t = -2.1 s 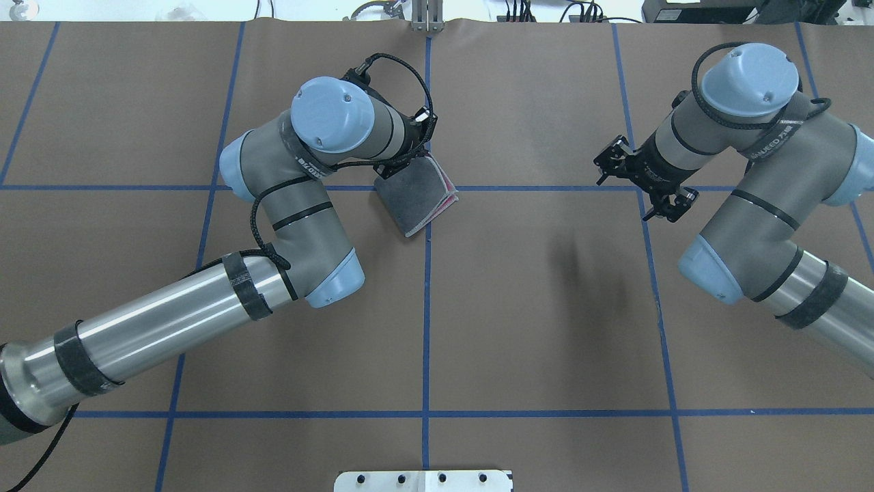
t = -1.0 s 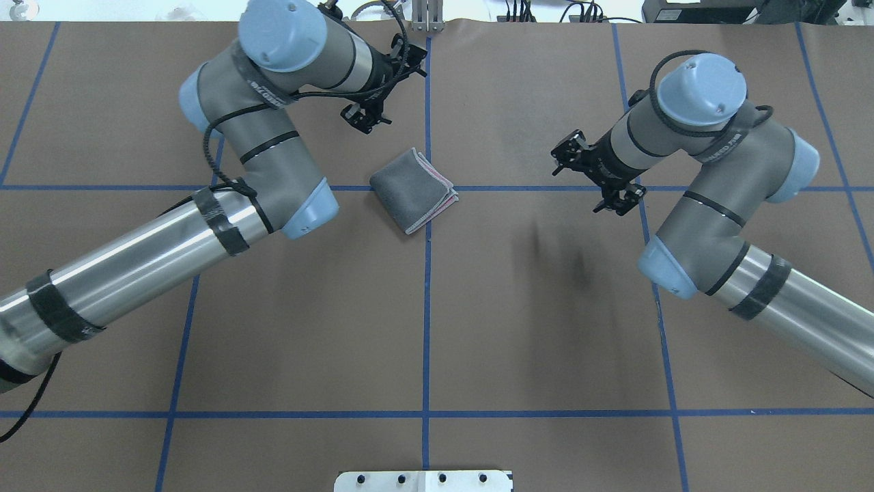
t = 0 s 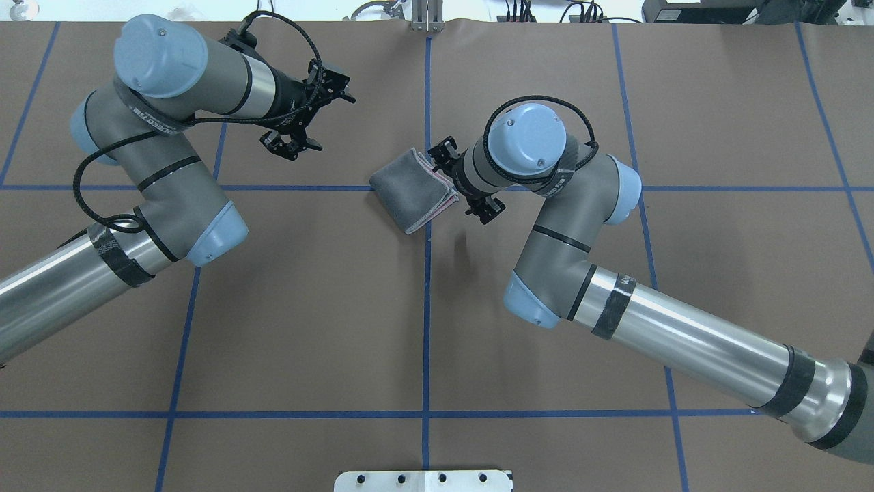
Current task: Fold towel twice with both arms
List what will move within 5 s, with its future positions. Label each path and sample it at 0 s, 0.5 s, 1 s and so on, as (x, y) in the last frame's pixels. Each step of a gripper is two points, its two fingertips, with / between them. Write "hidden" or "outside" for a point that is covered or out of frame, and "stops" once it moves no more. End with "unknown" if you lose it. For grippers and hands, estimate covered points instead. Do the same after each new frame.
robot's left gripper: (320, 144)/(350, 101) (321, 145)/(351, 103) (321, 148)/(352, 106) (321, 149)/(352, 107) (322, 149)/(352, 107) (322, 148)/(353, 106) (323, 149)/(353, 106) (324, 148)/(355, 106) (327, 150)/(357, 108) (355, 154)/(385, 113) (369, 157)/(398, 118)
robot's right gripper: (440, 170)/(470, 208) (431, 180)/(453, 206) (435, 176)/(456, 198) (439, 166)/(457, 185) (442, 161)/(458, 181) (438, 164)/(455, 183) (436, 178)/(450, 193) (444, 188)/(444, 189) stops

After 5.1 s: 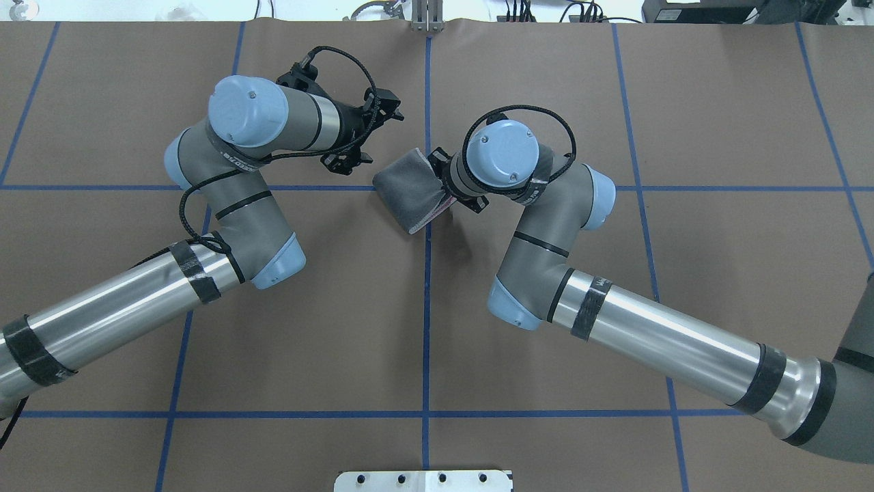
robot's left gripper: (370, 157)/(399, 119) (376, 169)/(404, 132) (376, 177)/(404, 141) (375, 180)/(402, 144) (374, 181)/(401, 145) (373, 181)/(400, 145) (374, 168)/(401, 131) (390, 173)/(416, 135) (387, 183)/(413, 146) (388, 179)/(414, 142) (397, 170)/(423, 132)
robot's right gripper: (447, 188)/(448, 188) (448, 188)/(449, 188) (450, 187)/(451, 188) (451, 186)/(451, 187) (451, 185)/(452, 186) (451, 181)/(453, 184) (450, 156)/(477, 188) (484, 139)/(517, 176) (496, 134)/(529, 171) (499, 134)/(532, 170) (504, 136)/(537, 172)

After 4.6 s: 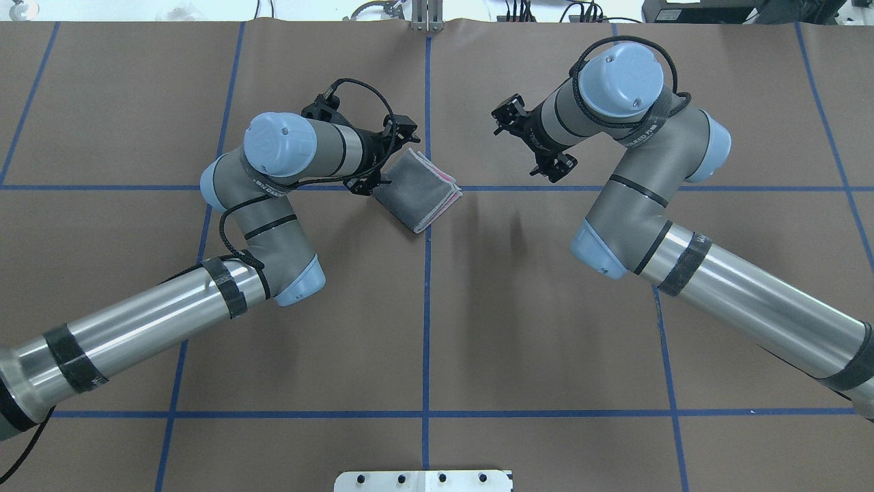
robot's left gripper: (390, 176)/(417, 139) (400, 166)/(427, 129) (409, 159)/(436, 122) (413, 157)/(439, 120) (421, 135)/(449, 94) (358, 109)/(390, 68) (188, 120)/(234, 107) (50, 131)/(104, 143) outside/(21, 155) outside outside
robot's right gripper: (500, 134)/(533, 171) (506, 136)/(539, 172) (510, 137)/(543, 173) (515, 138)/(548, 173) (536, 125)/(570, 161) (596, 107)/(633, 139) (676, 118)/(721, 137) (768, 144)/(819, 149) (851, 146)/outside (868, 141)/outside (871, 139)/outside

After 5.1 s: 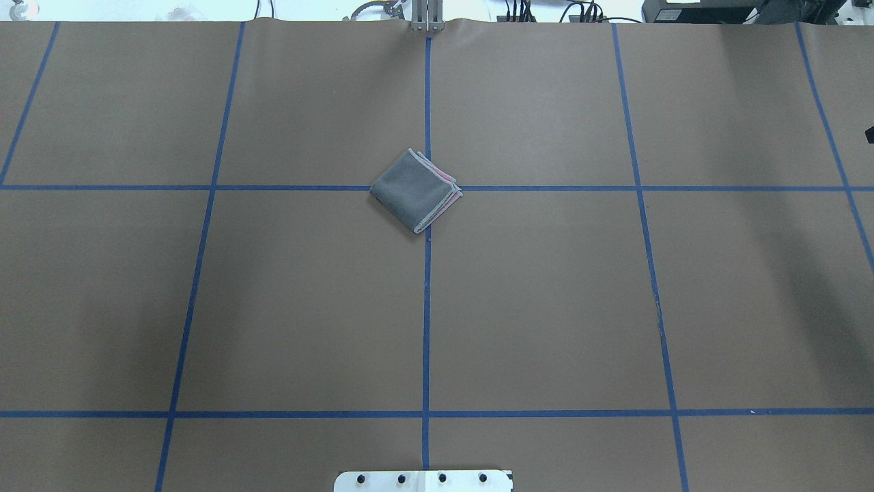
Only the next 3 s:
robot's right gripper: (871, 139)/outside (862, 143)/outside (868, 151)/outside outside stops

